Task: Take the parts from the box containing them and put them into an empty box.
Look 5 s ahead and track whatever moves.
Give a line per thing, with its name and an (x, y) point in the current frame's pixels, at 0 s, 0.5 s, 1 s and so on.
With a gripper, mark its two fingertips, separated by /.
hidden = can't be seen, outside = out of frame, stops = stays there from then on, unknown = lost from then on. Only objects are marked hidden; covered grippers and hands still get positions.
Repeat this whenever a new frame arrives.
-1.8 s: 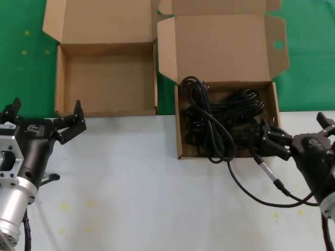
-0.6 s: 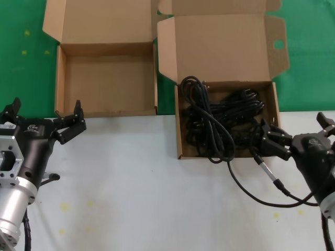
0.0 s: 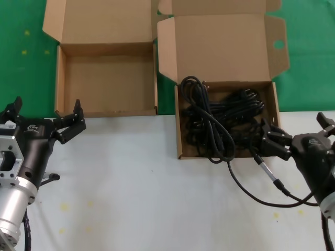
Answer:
black power cord with silver prongs: (233, 140) (233, 140) (233, 141) (234, 144) (234, 148) stops
robot's left gripper: (18, 111)/(76, 113) (23, 109)/(72, 110) (34, 106)/(64, 107) (43, 104)/(56, 105) (48, 104)/(52, 104) stops
robot's right gripper: (270, 112)/(325, 106) (268, 112)/(324, 105) (236, 97)/(290, 81) (203, 112)/(251, 84) (203, 102)/(252, 67) (203, 72)/(254, 31) (196, 92)/(245, 60) (193, 115)/(237, 88) (191, 123)/(234, 98) (190, 119)/(232, 97) (189, 113)/(225, 95)

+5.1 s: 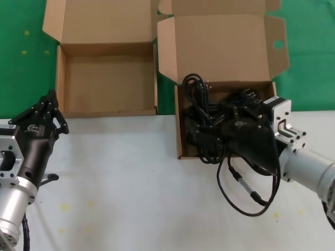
black bundled power cord: (204, 118) (204, 118) (208, 94) (212, 70) (174, 54) (136, 38) (113, 38) (114, 61) (115, 79) stops
robot's right gripper: (190, 112)/(223, 95) (196, 106)/(215, 97) (203, 98)/(211, 94) (209, 56)/(215, 51) (197, 19)/(203, 10) (144, 5)/outside (101, 31)/(103, 22) (101, 43)/(103, 30) (120, 16)/outside (173, 15)/outside (194, 46)/outside

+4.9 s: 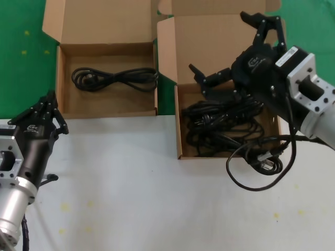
robot's left gripper: (48, 104)/(52, 104) (45, 105)/(54, 105) (34, 108)/(61, 108) (23, 112)/(68, 113) (15, 116)/(72, 117) (13, 119)/(71, 119) stops
robot's right gripper: (194, 43)/outside (198, 49)/(253, 1) (210, 56)/(267, 17) (226, 66)/(284, 37) (244, 80)/(301, 62) (262, 101)/(318, 92) (267, 108)/(323, 101) stops

